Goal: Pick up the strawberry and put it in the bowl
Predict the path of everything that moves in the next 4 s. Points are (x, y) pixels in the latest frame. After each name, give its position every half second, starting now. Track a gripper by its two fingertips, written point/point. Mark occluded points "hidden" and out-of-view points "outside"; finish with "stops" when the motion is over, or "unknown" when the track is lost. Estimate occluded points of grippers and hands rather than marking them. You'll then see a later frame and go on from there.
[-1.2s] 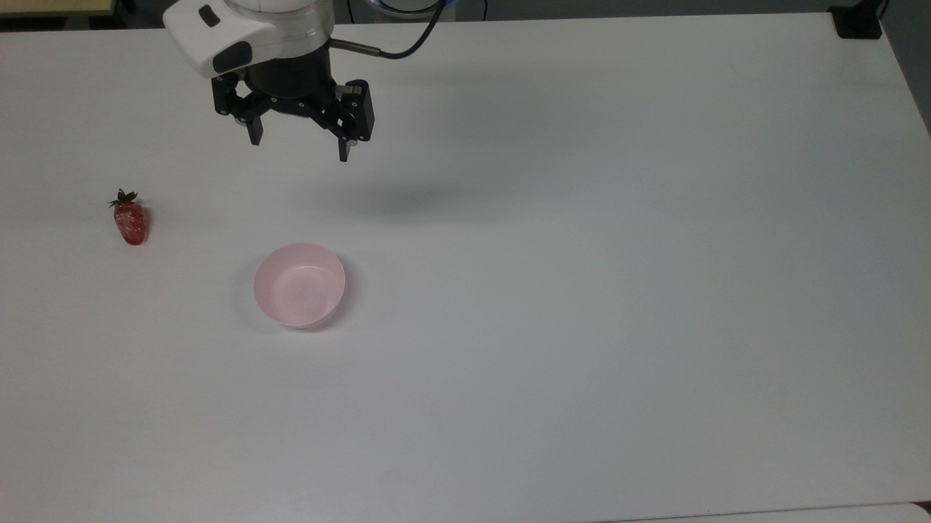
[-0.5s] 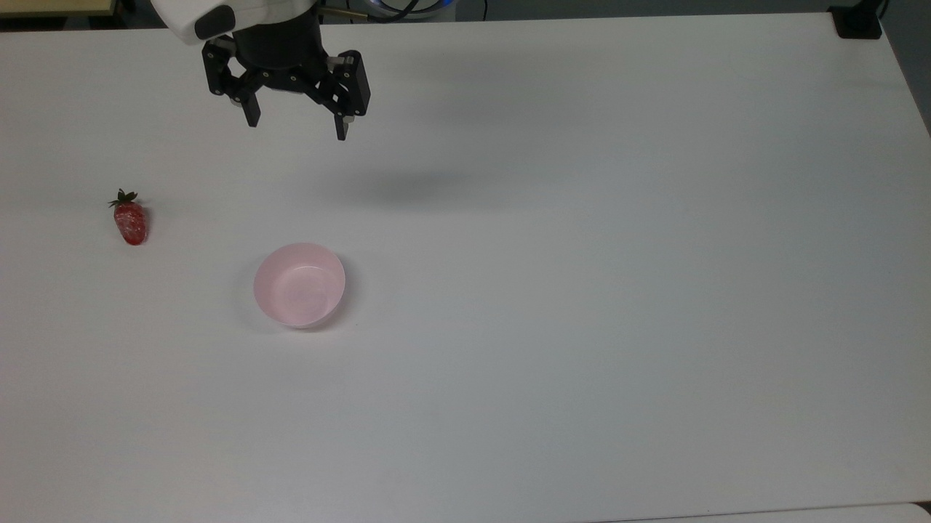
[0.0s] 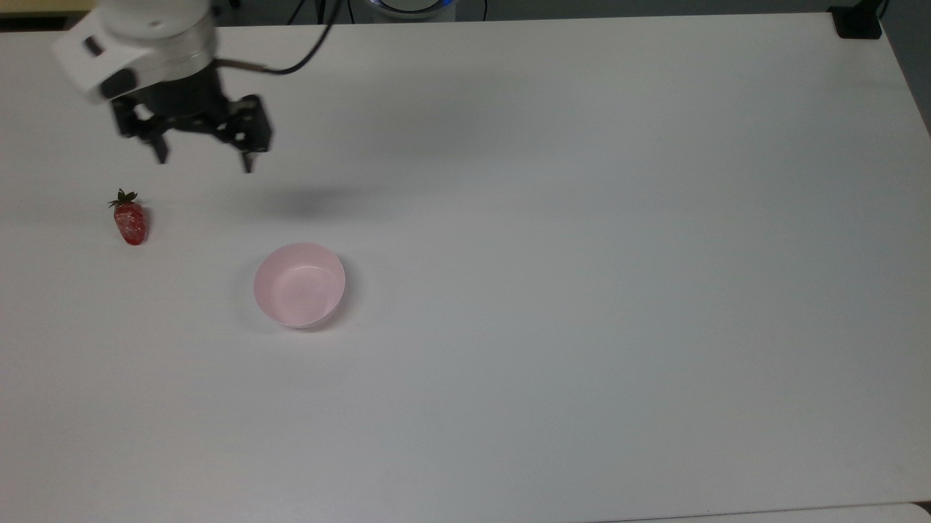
red strawberry: (130, 219) (130, 219) (130, 219) (132, 221) (129, 220) (199, 238) (273, 265) (313, 288) (302, 293)
gripper: (170, 156)/(247, 165) (109, 187)/(181, 189) (94, 208)/(156, 201) (117, 225)/(155, 220) (117, 225)/(145, 221) (168, 239)/(200, 235) (295, 274)/(324, 270) (268, 271)/(331, 266) (288, 101)/(369, 106)

